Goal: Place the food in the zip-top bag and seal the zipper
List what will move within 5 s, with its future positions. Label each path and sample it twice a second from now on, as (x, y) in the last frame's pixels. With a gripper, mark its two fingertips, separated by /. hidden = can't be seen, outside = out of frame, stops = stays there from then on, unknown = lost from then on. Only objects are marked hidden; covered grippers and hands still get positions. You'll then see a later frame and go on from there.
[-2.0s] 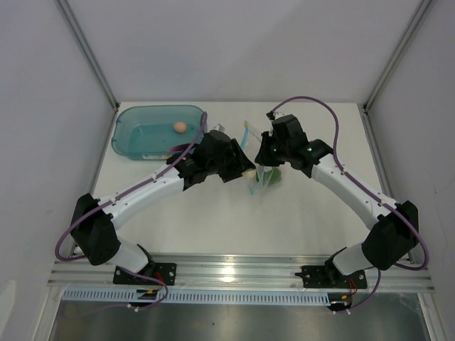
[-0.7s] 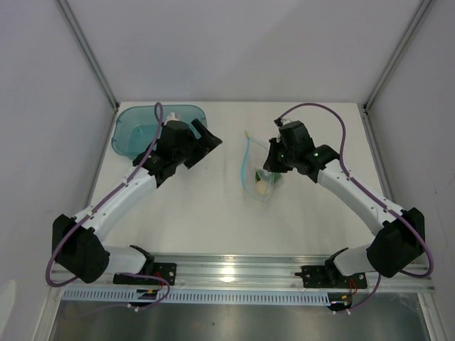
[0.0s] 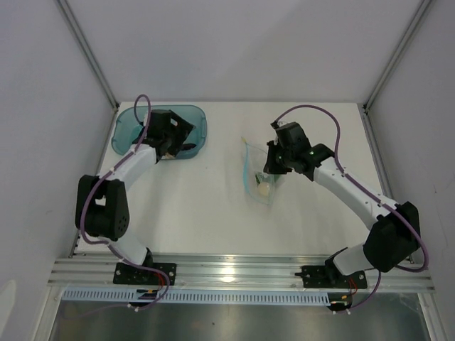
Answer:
brown egg: (180, 126) (180, 126) (180, 126) (180, 126) (181, 127) (180, 128) (181, 128) (182, 131) (181, 135) stops
green pepper: (269, 178) (271, 178) (273, 177) (274, 177) (275, 176) stops
robot's left gripper: (183, 145)/(193, 127) (176, 131)/(183, 113) (176, 132)/(182, 114) (176, 136)/(182, 118) (176, 137)/(181, 122) (176, 135)/(180, 122) (177, 132)/(180, 123) (179, 133)/(182, 125) (177, 139)/(180, 130) (176, 141)/(180, 133) (178, 137)/(182, 128)

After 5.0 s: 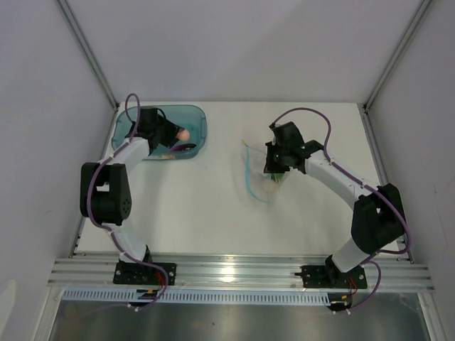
brown egg: (183, 135) (191, 147) (216, 162) (238, 177) (259, 194) (260, 194) (260, 194) (263, 194) (266, 195) stops
robot's left gripper: (179, 138)/(183, 129) (186, 148)/(191, 140) (212, 161)/(218, 156) (235, 173)/(235, 173) (241, 174)/(241, 174) (209, 160)/(218, 154) (179, 134)/(191, 115) (176, 131)/(183, 112) (175, 143)/(179, 125) (177, 150)/(180, 133) (179, 155)/(181, 139)
robot's right gripper: (265, 171)/(265, 171) (261, 172)/(261, 172) (257, 176)/(257, 176) (256, 175)/(256, 175) (257, 174)/(257, 174) (259, 174)/(259, 174) (258, 173)/(258, 173) (261, 173)/(261, 173) (262, 174)/(262, 174) stops

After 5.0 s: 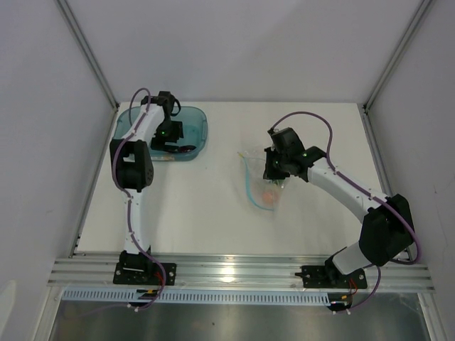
clear zip-top bag with blue zipper: (264, 178) (264, 179) (265, 179) (267, 176) (268, 173) (270, 170) (270, 172) (270, 175) (267, 179) (258, 176) (256, 176)
white egg: (273, 193) (274, 193) (274, 193) (274, 191) (274, 187) (274, 184) (274, 187) (274, 191) (272, 196) (260, 197) (254, 197)
brown egg: (269, 198) (269, 198) (270, 198) (270, 195) (270, 192) (270, 188) (270, 191) (271, 195) (266, 200) (248, 195) (243, 192)
purple eggplant: (181, 149) (182, 150) (182, 150) (194, 154) (217, 161) (240, 167) (259, 195) (261, 194) (260, 177) (252, 179) (253, 178)
green pepper: (274, 180) (275, 180) (276, 180) (279, 178) (283, 176) (286, 174) (286, 177) (285, 181) (282, 185) (275, 185) (272, 187)
robot's left gripper: (179, 155)/(181, 139) (180, 156)/(182, 146) (181, 156)/(182, 149) (179, 141)/(181, 132) (196, 141)/(202, 131) (239, 171)/(244, 169) (258, 201)/(262, 203) (259, 199)/(264, 196) (258, 181)/(264, 178) (250, 180)/(258, 176) (245, 181)/(258, 178)
robot's right gripper: (265, 176)/(265, 176) (265, 177)/(265, 177) (266, 177)/(266, 177) (269, 175)/(269, 175) (273, 170)/(273, 170) (273, 167)/(273, 167) (271, 169)/(271, 169) (271, 173)/(271, 173) (267, 179)/(267, 179) (260, 173)/(260, 173) (259, 169)/(259, 169)

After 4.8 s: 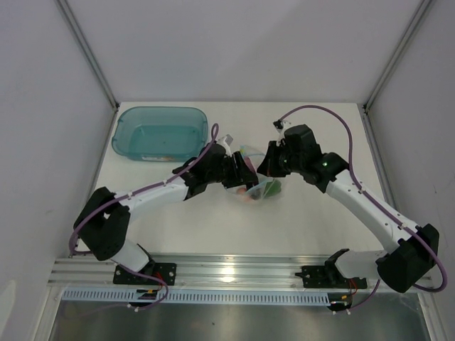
clear zip-top bag with blue zipper: (256, 176) (256, 175) (257, 176) (259, 178) (262, 178) (263, 182) (253, 197) stops
brown egg: (242, 192) (246, 193) (249, 196) (253, 199) (259, 200) (262, 208) (252, 223) (248, 224) (248, 224) (249, 224) (250, 220)
purple eggplant: (251, 178) (256, 180) (259, 181) (260, 182) (262, 183) (263, 192) (253, 210) (249, 210) (249, 207) (251, 206) (254, 198)
robot's left gripper: (248, 181)/(257, 178) (240, 175)/(257, 178) (224, 178)/(242, 180) (226, 194)/(240, 194) (250, 184)/(250, 184) (256, 185)/(256, 185) (245, 203)/(245, 203) (241, 203)/(241, 203) (243, 201)/(243, 201) (242, 199)/(245, 201) (242, 194)/(256, 205)
robot's right gripper: (258, 170)/(258, 170) (260, 169)/(260, 169) (262, 170)/(262, 170) (264, 173)/(264, 173) (268, 174)/(268, 174) (271, 178)/(271, 178) (264, 195)/(266, 195) (257, 196)/(268, 192) (252, 178)/(259, 174) (250, 174)/(250, 174) (251, 173)/(251, 173)

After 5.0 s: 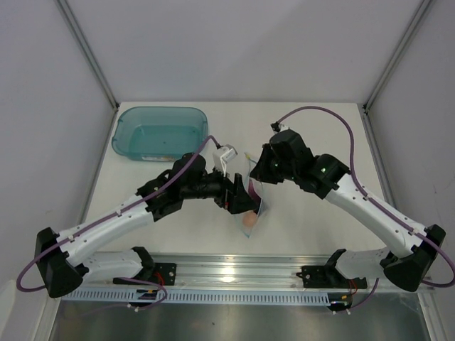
clear zip-top bag with blue zipper: (252, 197) (254, 193) (250, 195) (252, 197) (246, 199) (244, 221) (241, 230) (239, 237) (242, 235) (241, 231) (240, 227)
brown egg: (250, 220) (248, 217) (243, 215) (251, 219) (242, 223) (230, 246) (223, 255) (219, 261) (220, 255) (220, 244) (219, 233)
purple eggplant: (254, 198) (255, 195) (254, 195) (257, 202) (249, 209) (249, 231) (245, 240) (242, 247) (246, 243) (242, 238) (237, 233)
green pepper: hidden hidden hidden hidden hidden (254, 245) (251, 252) (250, 258) (255, 250) (256, 243) (257, 237)
robot's left gripper: (243, 194)/(258, 205) (249, 190)/(268, 202) (246, 191)/(266, 199) (250, 195)/(250, 195) (246, 198)/(246, 198) (241, 222)/(241, 222) (232, 235)/(232, 235) (229, 241)/(229, 241) (232, 235)/(231, 239) (224, 200)/(231, 216) (226, 198)/(231, 209)
robot's right gripper: (251, 173)/(251, 173) (253, 169)/(253, 169) (255, 171)/(255, 171) (254, 169)/(266, 176) (266, 167)/(288, 165) (263, 196)/(276, 180) (262, 215)/(261, 196) (254, 223)/(251, 215) (248, 213)/(248, 213) (246, 210)/(246, 210) (234, 218)/(234, 218)

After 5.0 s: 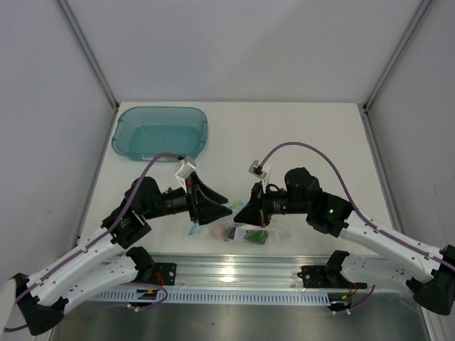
clear zip-top bag with blue zipper: (240, 227) (238, 231) (237, 232) (237, 231) (237, 231) (237, 232) (238, 232) (241, 234) (238, 239) (238, 239) (241, 234)
brown egg: (219, 232) (216, 237) (214, 237) (213, 236) (213, 235) (214, 234) (215, 235) (219, 242) (213, 248) (214, 246) (219, 243)
purple eggplant: (237, 232) (235, 237) (235, 238) (233, 237) (233, 237) (233, 237) (235, 237) (242, 239) (238, 245) (240, 243) (244, 239)
green pepper: (257, 237) (254, 242) (252, 243) (252, 242) (252, 243) (252, 244) (253, 244) (258, 248) (253, 254) (254, 254) (258, 247)
robot's left gripper: (228, 200)/(232, 210) (235, 206)/(237, 215) (236, 211)/(236, 212) (236, 210)/(236, 211) (233, 205)/(236, 211) (232, 203)/(233, 205) (233, 207)/(233, 207) (230, 205)/(230, 205) stops
robot's right gripper: (234, 219)/(234, 219) (231, 222)/(231, 222) (230, 221)/(230, 221) (230, 218)/(230, 218) (228, 220)/(228, 220) (228, 222)/(228, 222) (228, 220)/(228, 220) (230, 217)/(230, 217) (228, 220)/(229, 218) (228, 214)/(228, 214) (229, 209)/(229, 209)

